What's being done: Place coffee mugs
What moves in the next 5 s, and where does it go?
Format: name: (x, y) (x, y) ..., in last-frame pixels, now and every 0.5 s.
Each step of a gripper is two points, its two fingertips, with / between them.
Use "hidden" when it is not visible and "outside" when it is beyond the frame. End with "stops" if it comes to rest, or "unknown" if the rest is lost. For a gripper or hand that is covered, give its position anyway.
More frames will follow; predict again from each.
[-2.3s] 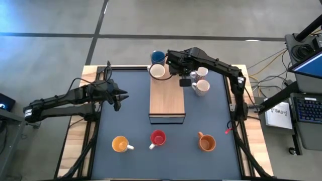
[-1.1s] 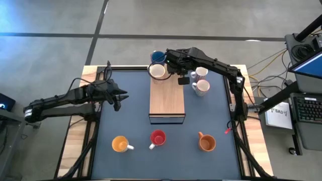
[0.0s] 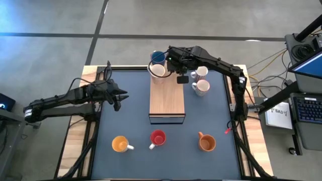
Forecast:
robot's right gripper: (177, 68)/(177, 67) (179, 65)/(179, 64) (176, 62)/(176, 61) (178, 59)/(178, 58) (184, 65)/(185, 64) (182, 62)/(182, 60) (184, 63)/(184, 62) (189, 74)/(190, 73) (199, 89)/(201, 86) (197, 93)/(199, 90) (198, 92)/(198, 92)

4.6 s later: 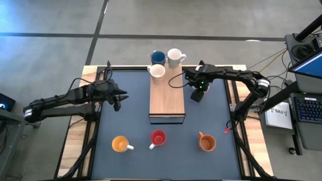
light patterned mug: (202, 88) (203, 88) (205, 89) (203, 80) (192, 75) (186, 75) (181, 74) (177, 74) stops
robot's right gripper: (197, 93)/(199, 90) (198, 92)/(198, 92) (201, 93)/(201, 92) (198, 83)/(198, 83) (190, 77)/(190, 76) (182, 79)/(182, 79) (179, 79)/(179, 78) (175, 77)/(175, 76) (170, 74)/(171, 72) (172, 73)/(173, 71) (179, 79)/(179, 78)

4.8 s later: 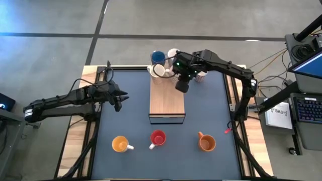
yellow mug: (121, 144) (121, 144) (121, 144) (121, 144) (121, 144) (121, 144) (121, 144) (124, 142) (128, 120) (135, 102) (145, 98)
robot's left gripper: (128, 94)/(129, 97) (128, 94)/(129, 96) (128, 94)/(129, 96) (131, 104)/(132, 107) (130, 123)/(131, 126) (119, 132)/(120, 135) (120, 135)/(120, 137) (122, 134)/(122, 134) (124, 112)/(124, 113) (131, 94)/(131, 94) (143, 89)/(143, 89)
robot's right gripper: (179, 79)/(180, 78) (176, 77)/(177, 76) (175, 80)/(176, 78) (178, 91)/(179, 90) (182, 108)/(182, 106) (185, 119)/(186, 117) (185, 119)/(186, 117) (185, 118)/(186, 116) stops

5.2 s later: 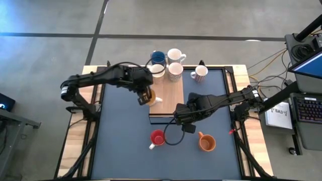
yellow mug: (149, 98) (152, 95) (155, 92) (156, 91) (156, 91) (156, 90) (157, 89) stops
robot's left gripper: (147, 89)/(147, 89) (151, 86)/(151, 86) (151, 82)/(152, 83) (151, 79)/(151, 81) (138, 89)/(139, 90) (146, 93)/(146, 95) (150, 93)/(151, 95) (151, 92)/(152, 94) (151, 92)/(152, 94) (152, 93)/(152, 95) (149, 99)/(150, 101)
robot's right gripper: (185, 115)/(186, 113) (184, 110)/(184, 108) (175, 105)/(176, 103) (172, 95)/(172, 93) (168, 99)/(169, 97) (166, 95)/(166, 93) (166, 92)/(167, 91) (167, 87)/(168, 85) (167, 87)/(167, 85) (166, 87)/(167, 86) (171, 91)/(172, 89)

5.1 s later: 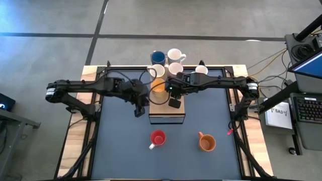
purple checkered mug: (200, 74) (200, 74) (200, 74) (200, 74) (200, 74) (201, 74) (205, 76) (202, 80) (194, 86) (187, 94) (181, 96)
robot's left gripper: (149, 103)/(150, 104) (147, 120)/(147, 122) (145, 124)/(145, 127) (142, 116)/(142, 118) (139, 110)/(140, 112) (139, 108)/(139, 110) (138, 107)/(139, 109) (137, 107)/(138, 109) stops
robot's right gripper: (171, 92)/(171, 90) (186, 92)/(187, 90) (199, 80)/(201, 77) (201, 75)/(203, 72) (199, 75)/(201, 72) (200, 75)/(200, 74) (201, 77)/(201, 77) (199, 79)/(199, 79) (192, 89)/(192, 89) (189, 97)/(189, 97) (184, 98)/(184, 98)

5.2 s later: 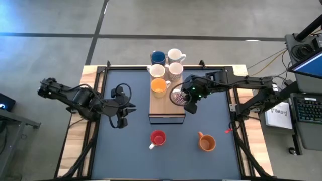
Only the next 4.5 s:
purple checkered mug: (179, 97) (176, 93) (175, 90) hidden hidden hidden (176, 92) stops
robot's right gripper: (183, 98)/(183, 98) (178, 91)/(178, 91) (179, 97)/(179, 97) (178, 100)/(178, 100) (177, 101)/(177, 101) (176, 102)/(176, 99) (178, 100)/(178, 97) (178, 103)/(178, 101) (180, 103)/(180, 101) (178, 101)/(178, 101)

